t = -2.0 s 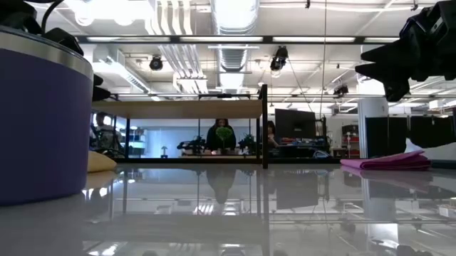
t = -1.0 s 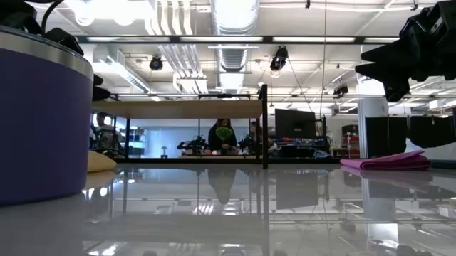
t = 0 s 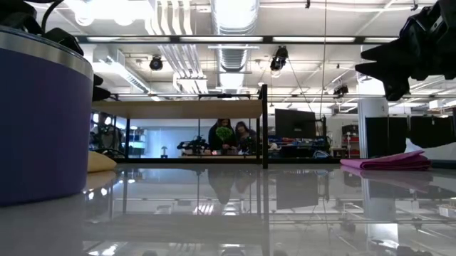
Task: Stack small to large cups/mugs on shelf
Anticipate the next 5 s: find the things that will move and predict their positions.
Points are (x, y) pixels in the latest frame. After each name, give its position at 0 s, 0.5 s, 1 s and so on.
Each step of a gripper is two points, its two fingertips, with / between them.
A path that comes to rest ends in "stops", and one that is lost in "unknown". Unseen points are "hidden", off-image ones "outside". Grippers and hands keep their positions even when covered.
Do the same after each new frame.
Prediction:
robot's left gripper: (104, 100)/(98, 91) (104, 100)/(98, 91) (104, 100)/(98, 91) (104, 100)/(98, 91) (104, 100)/(98, 91) (104, 100)/(98, 91) (104, 100)/(98, 91) (105, 99)/(99, 90) (120, 39)/(116, 24) (115, 27)/(113, 14) (123, 3)/outside
robot's right gripper: (360, 57)/(355, 68) (360, 33)/(356, 50) outside outside outside outside outside outside outside outside outside

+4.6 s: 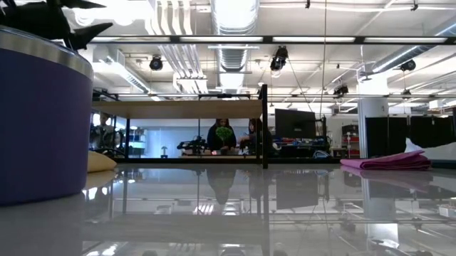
dark green tumbler cup: hidden hidden hidden hidden hidden hidden hidden hidden (105, 39) (134, 57) (129, 76)
robot's left gripper: (113, 24)/(110, 10) (122, 8)/outside (67, 11)/outside outside outside outside outside outside (109, 41)/(109, 41) (128, 51)/(128, 51) (121, 65)/(121, 65)
robot's right gripper: outside outside outside outside outside outside outside outside (331, 24)/(339, 32) (302, 12)/(310, 23) (300, 14)/(308, 24)

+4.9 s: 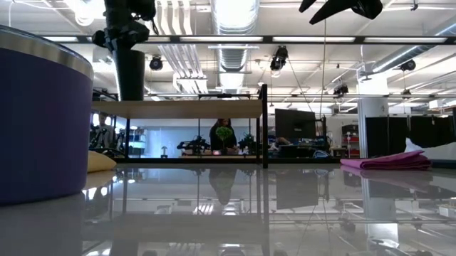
dark green tumbler cup: (130, 76) (126, 77) (123, 78) (121, 78) (121, 78) (123, 78) (128, 79) (131, 79) stops
robot's left gripper: (123, 66)/(123, 66) (119, 66)/(119, 66) (116, 67)/(116, 67) (113, 67)/(116, 67) (117, 67)/(121, 66) (125, 67)/(129, 66) (132, 66)/(136, 65) (134, 66)/(139, 64) (129, 67)/(133, 66) (130, 63)/(135, 62) (122, 45)/(126, 43)

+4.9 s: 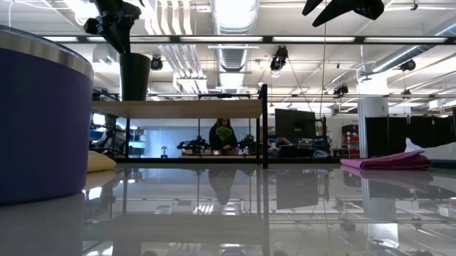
robot's left gripper: (123, 51)/(128, 49) (115, 12)/(118, 7) outside outside outside outside outside (11, 44)/outside (49, 68)/(41, 55) (50, 73)/(40, 60) (50, 73)/(41, 60)
robot's right gripper: (303, 17)/(312, 26) (305, 14)/(313, 24) (303, 20)/(312, 29) (303, 20)/(312, 29) (303, 21)/(311, 29) (303, 20)/(311, 28) (319, 22)/(326, 31) (409, 29)/(418, 36) outside outside outside

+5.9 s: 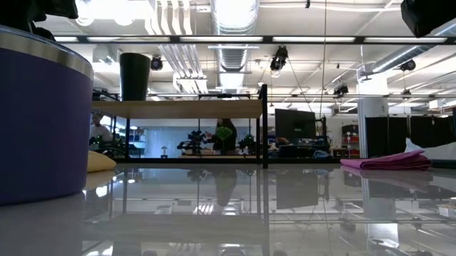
blue and brown ceramic mug: hidden hidden hidden (432, 78) (360, 67) (271, 53) (268, 96) (252, 121) (252, 125) (248, 126) (248, 128)
robot's left gripper: (48, 74)/(39, 62) (47, 75)/(40, 62) (46, 81)/(39, 69) (52, 79)/(47, 67) (59, 82)/(55, 71) (58, 86)/(56, 77) (57, 89)/(56, 81) stops
robot's right gripper: outside outside outside (406, 73)/(406, 76) (282, 34)/(284, 37) (238, 38)/(239, 41) (236, 87)/(236, 89) (211, 99)/(211, 100) (213, 104)/(214, 106) (209, 103)/(211, 106) (202, 102)/(206, 109)

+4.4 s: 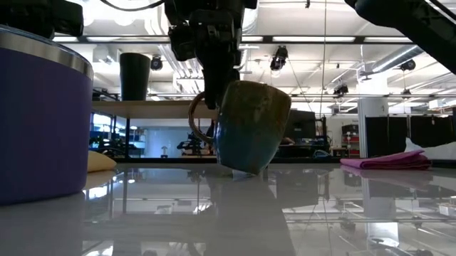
blue and brown ceramic mug: (249, 126) (248, 127) (247, 129) (246, 130) (246, 130) (246, 130) (245, 130) (237, 117) (217, 84) (197, 51) (181, 55)
robot's left gripper: (55, 90)/(55, 83) (55, 90)/(55, 83) (71, 87)/(71, 78) (142, 71)/(145, 59) (189, 98)/(189, 91) (201, 108)/(200, 104) (200, 116)/(199, 114) (197, 110)/(197, 109) (170, 49)/(171, 47) (169, 29)/(171, 27) (159, 31)/(161, 30)
robot's right gripper: (209, 103)/(211, 107) (205, 103)/(208, 109) (188, 54)/(194, 66) outside outside outside outside outside outside stops

